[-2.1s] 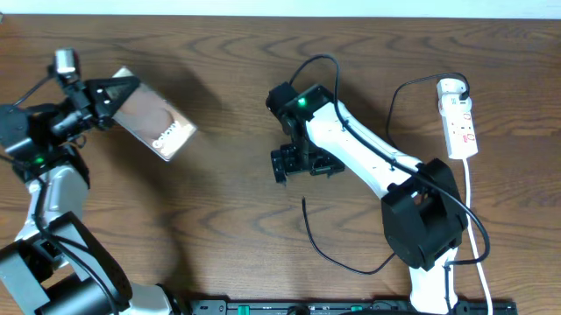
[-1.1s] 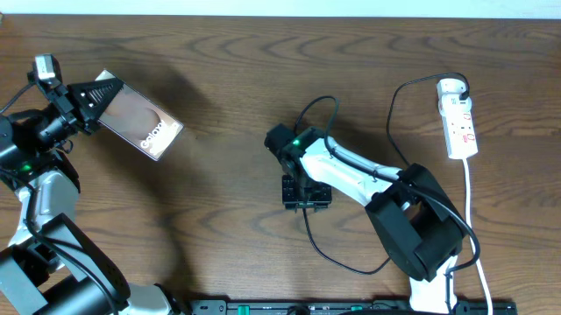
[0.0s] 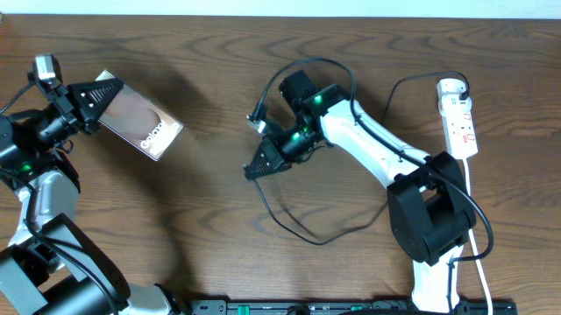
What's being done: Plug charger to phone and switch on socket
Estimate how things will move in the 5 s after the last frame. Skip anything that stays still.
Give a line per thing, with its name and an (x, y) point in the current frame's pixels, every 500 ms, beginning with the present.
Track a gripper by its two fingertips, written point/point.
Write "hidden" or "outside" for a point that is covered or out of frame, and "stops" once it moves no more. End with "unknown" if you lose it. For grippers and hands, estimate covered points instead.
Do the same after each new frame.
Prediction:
Galaxy smartphone: (139, 115) (156, 114) (183, 115) (203, 118) (204, 118) stops
black charging cable: (369, 170) (363, 168) (359, 167) stops
robot's left gripper: (121, 84)/(121, 84) (137, 82)/(137, 82) (177, 83)/(177, 82) (199, 85)/(199, 85) (199, 85)/(199, 85) (199, 86)/(199, 86) (199, 86)/(199, 86) (204, 87)/(204, 87) stops
robot's right gripper: (248, 176)/(248, 176) (238, 179)/(238, 179) (235, 182)/(235, 182) (239, 173)/(239, 173) (239, 172)/(239, 172) (235, 176)/(235, 176) (235, 176)/(235, 176) (234, 174)/(234, 174) (236, 172)/(236, 172) stops

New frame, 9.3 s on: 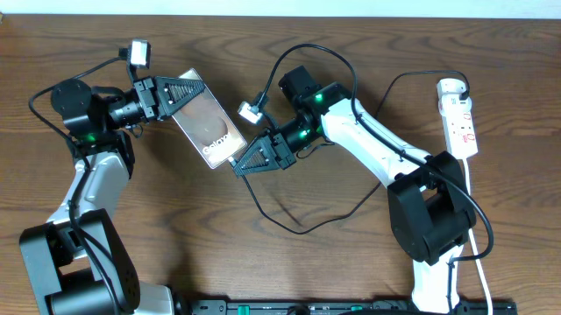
robot's right gripper: (235, 170)/(235, 170) (235, 169)/(235, 169) (235, 169)/(235, 169) (237, 167)/(237, 167) (236, 165)/(236, 165) (234, 162)/(234, 162) (235, 162)/(235, 162) (236, 162)/(236, 162) (242, 155)/(242, 155) stops

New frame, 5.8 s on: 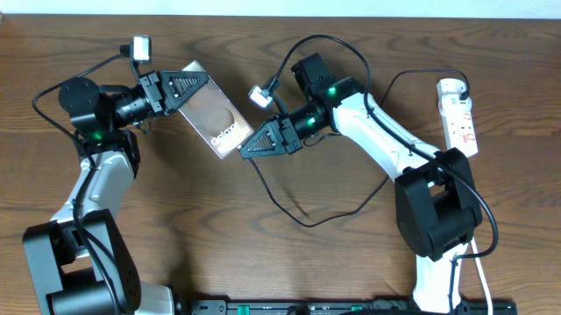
Galaxy smartphone: (213, 109) (211, 105) (210, 105) (216, 116) (212, 116) (201, 137) (194, 168) (194, 188) (196, 191) (199, 196) (203, 199)
black charging cable: (361, 157) (360, 155) (360, 155) (362, 160) (361, 160) (358, 166) (358, 177) (358, 181) stops
robot's left gripper: (206, 77)/(206, 77) (203, 74)/(203, 74) (202, 74)/(202, 74) (210, 83)/(210, 83) (205, 84)/(205, 84) (177, 98)/(176, 97) (184, 145)/(184, 145) (186, 166)/(187, 166) (190, 171)/(190, 170) (192, 177)/(192, 176) (193, 181)/(195, 176)
robot's right gripper: (242, 152)/(242, 152) (239, 146)/(239, 146) (239, 145)/(239, 145) (240, 148)/(237, 142) (241, 148)/(238, 140) (254, 130)/(272, 128) (267, 137)/(295, 136) (271, 138)/(301, 136) stops

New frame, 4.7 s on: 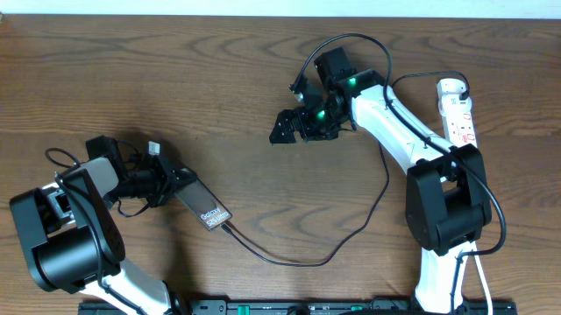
Galaxy smartphone: (201, 198) (205, 200) (209, 204) stops
robot's left gripper: (193, 179)/(193, 178) (193, 181)/(196, 175) (195, 188)/(201, 175) (195, 201)/(203, 183) (193, 207)/(203, 187) (190, 213)/(202, 191) (188, 215)/(200, 192) (188, 214)/(199, 191) (176, 208)/(190, 186) (142, 183)/(166, 163) (136, 170)/(171, 157)
robot's right gripper: (273, 139)/(303, 137) (273, 139)/(303, 137) (273, 139)/(303, 137) (273, 139)/(303, 137) (273, 139)/(303, 137) (273, 139)/(303, 137) (273, 139)/(303, 137) (273, 139)/(303, 137) (274, 140)/(305, 138) (281, 141)/(312, 141) (343, 101)/(386, 101)

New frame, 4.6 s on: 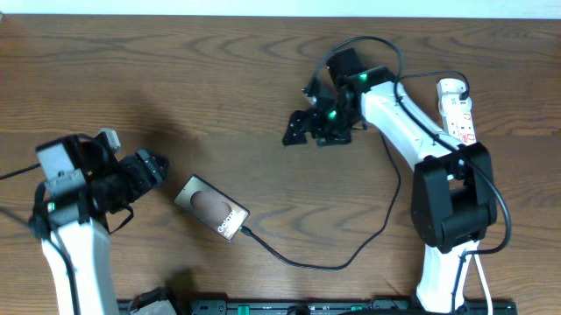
robot's right gripper: (287, 141)/(319, 143) (378, 79)/(428, 82) (534, 76)/outside (473, 115)/(502, 132) (469, 104)/(501, 115) (444, 110)/(475, 119) (440, 108)/(472, 115) (436, 109)/(467, 117) (435, 107)/(464, 114) (435, 107)/(465, 119) (500, 54)/(544, 80)

